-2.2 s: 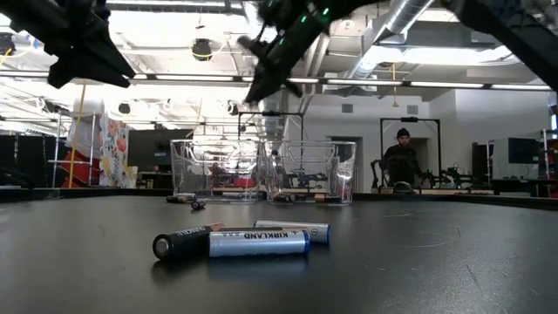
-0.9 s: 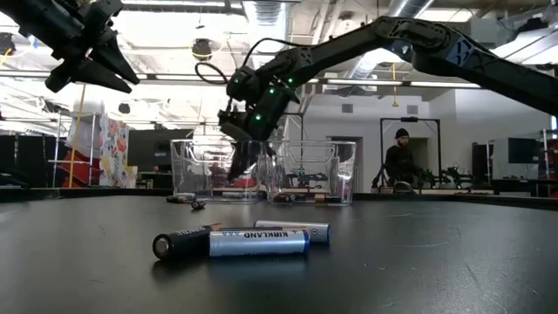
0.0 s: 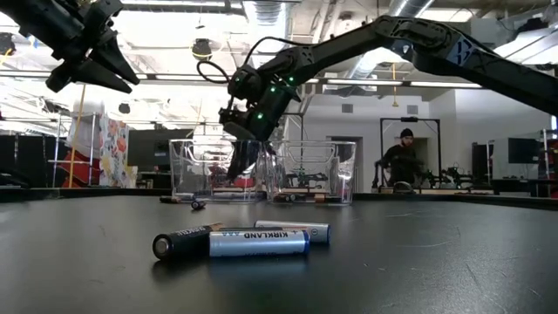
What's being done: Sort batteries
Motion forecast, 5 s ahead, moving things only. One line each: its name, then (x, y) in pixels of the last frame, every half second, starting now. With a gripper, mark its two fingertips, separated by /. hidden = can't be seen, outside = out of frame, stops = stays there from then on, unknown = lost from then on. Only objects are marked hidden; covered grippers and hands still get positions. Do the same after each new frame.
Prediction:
silver and blue battery: (229, 179) (208, 195) (197, 196) stops
robot's left gripper: (133, 92)/(139, 85) (137, 110)/(144, 106) (158, 125)/(155, 130) (165, 152)/(158, 157) (173, 180)/(171, 185) (183, 194)/(183, 200) (174, 194)/(180, 196) (159, 189)/(170, 189) (137, 205)/(158, 205) (139, 200)/(160, 198) (141, 211)/(163, 217)
robot's right gripper: (228, 176)/(231, 176) (244, 115)/(247, 117) (318, 73)/(322, 76) (372, 87)/(377, 93) (403, 153)/(408, 157) (407, 169)/(411, 171) (404, 170)/(407, 172) (398, 167)/(400, 170) stops

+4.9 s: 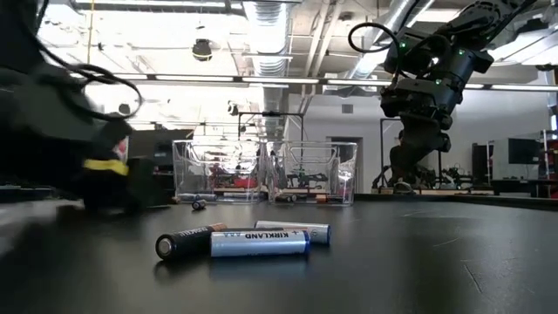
black and copper battery: (170, 200) hidden hidden hidden hidden hidden hidden hidden (207, 85) (247, 79) (302, 94)
robot's left gripper: (140, 212)/(162, 217) (143, 211)/(166, 218) (143, 210)/(167, 218) (148, 210)/(173, 216) (151, 212)/(175, 219) (153, 215)/(171, 220) (162, 209)/(180, 212) (170, 181)/(185, 183) (192, 109)/(204, 107) (234, 54)/(246, 53) (300, 97)/(307, 97)
robot's right gripper: (399, 164)/(402, 168) (401, 165)/(404, 170) (401, 165)/(404, 169) (401, 165)/(404, 169) (401, 165)/(404, 169) (397, 163)/(400, 167) (397, 163)/(400, 167) (388, 158)/(391, 163) (382, 155)/(385, 159) stops

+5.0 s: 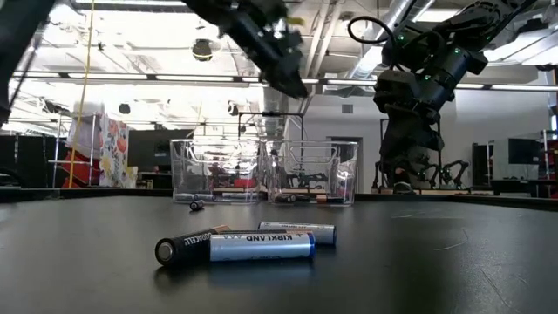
black and copper battery: (302, 94) (308, 170) (306, 194) stops
robot's left gripper: (300, 97)/(307, 97) (306, 172)/(308, 173) (304, 193)/(306, 195) (303, 192)/(306, 195) (297, 170)/(303, 175) (293, 115)/(306, 114) (257, 39)/(273, 39) (193, 46)/(211, 36) (124, 102)/(147, 80) (141, 200)/(186, 186) (149, 234)/(192, 244)
robot's right gripper: (380, 154)/(384, 159) (380, 153)/(385, 159) (381, 154)/(386, 160) (381, 154)/(386, 160) (381, 154)/(386, 160) (382, 155)/(387, 160) (384, 155)/(388, 160) (382, 154)/(387, 159) (383, 154)/(388, 159) (389, 154)/(392, 160) (398, 159)/(400, 164)

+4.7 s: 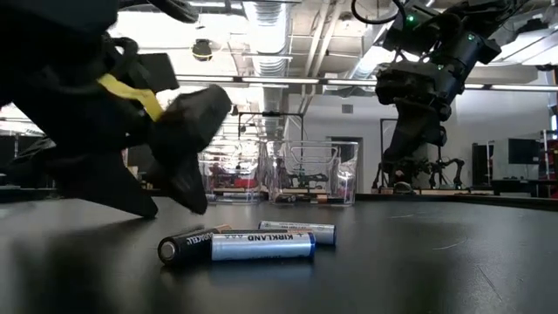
black and copper battery: hidden hidden hidden hidden hidden (210, 206) (202, 171) (224, 102) (269, 78) (308, 106) (319, 164)
robot's left gripper: (154, 234)/(200, 235) (151, 233)/(193, 242) (169, 222)/(209, 228) (173, 221)/(209, 227) (186, 223)/(198, 226) (190, 228)/(194, 229) (191, 182)/(195, 183) (219, 97)/(223, 96) (280, 69)/(281, 67) (321, 101)/(322, 99) (320, 165)/(321, 165)
robot's right gripper: (390, 155)/(393, 160) (399, 160)/(401, 164) (396, 158)/(398, 163) (396, 158)/(399, 163) (398, 158)/(400, 163) (407, 156)/(408, 161) (417, 161)/(418, 166) (413, 162)/(413, 167) (392, 153)/(395, 158) (385, 153)/(392, 159) (384, 153)/(392, 160)

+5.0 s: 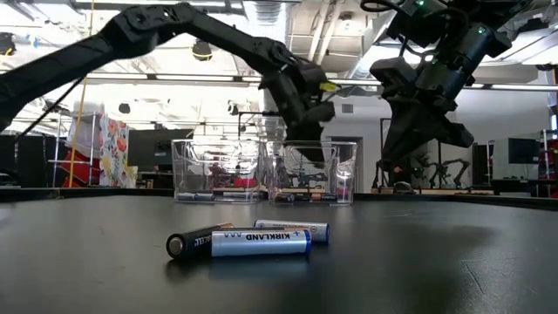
black and copper battery: (319, 164) (308, 186) (306, 186) (304, 191) (302, 197) (302, 197) (302, 197) (302, 197) (302, 197) (302, 197) hidden
robot's left gripper: (320, 165)/(321, 165) (306, 187)/(309, 187) (303, 186)/(307, 185) (301, 150)/(308, 146) (296, 58)/(306, 50) (260, 48)/(270, 18) (228, 70)/(229, 56) (195, 85)/(190, 78) (136, 85)/(105, 65) (96, 64)/(34, 38) (94, 63)/(30, 38)
robot's right gripper: (384, 153)/(392, 160) (383, 154)/(390, 160) (383, 153)/(391, 159) (394, 152)/(400, 158) (460, 158)/(462, 165) (441, 127)/(439, 136) (440, 133)/(438, 141) (429, 167)/(426, 169) (385, 162)/(384, 163) (315, 139)/(319, 146) (278, 144)/(289, 162)

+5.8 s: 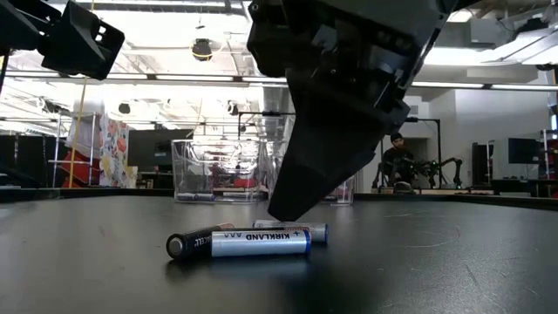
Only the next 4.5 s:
silver and blue battery: (291, 232) (291, 232) (292, 232) (294, 230) (319, 237) (343, 244) (353, 247) stops
robot's left gripper: (95, 63)/(31, 39) (96, 63)/(32, 40) (96, 63)/(32, 40) (96, 63)/(31, 40) (117, 80)/(66, 61) (156, 117)/(128, 106) (174, 118)/(147, 107) (170, 117)/(141, 104) (151, 114)/(116, 97) (138, 111)/(97, 91)
robot's right gripper: (284, 217)/(292, 219) (268, 205)/(279, 211) (286, 244)/(294, 243) (298, 254)/(303, 253) (317, 228)/(318, 228) (323, 159)/(323, 160) (313, 122)/(313, 122) (465, 90)/(466, 91) outside (459, 220)/(462, 237)

